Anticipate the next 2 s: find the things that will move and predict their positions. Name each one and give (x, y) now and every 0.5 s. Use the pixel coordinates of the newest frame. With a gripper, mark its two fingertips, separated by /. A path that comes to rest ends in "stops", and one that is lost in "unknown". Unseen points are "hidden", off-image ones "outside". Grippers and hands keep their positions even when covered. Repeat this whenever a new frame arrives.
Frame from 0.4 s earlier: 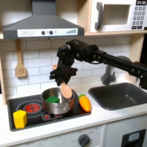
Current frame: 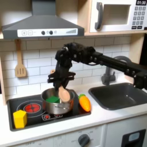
wooden spoon: (60, 88) (60, 92) (59, 94) stops
gripper: (58, 87)/(61, 87) (57, 92)/(60, 92) (55, 96)/(61, 95) (52, 94)/(64, 92) (54, 95)/(62, 93)

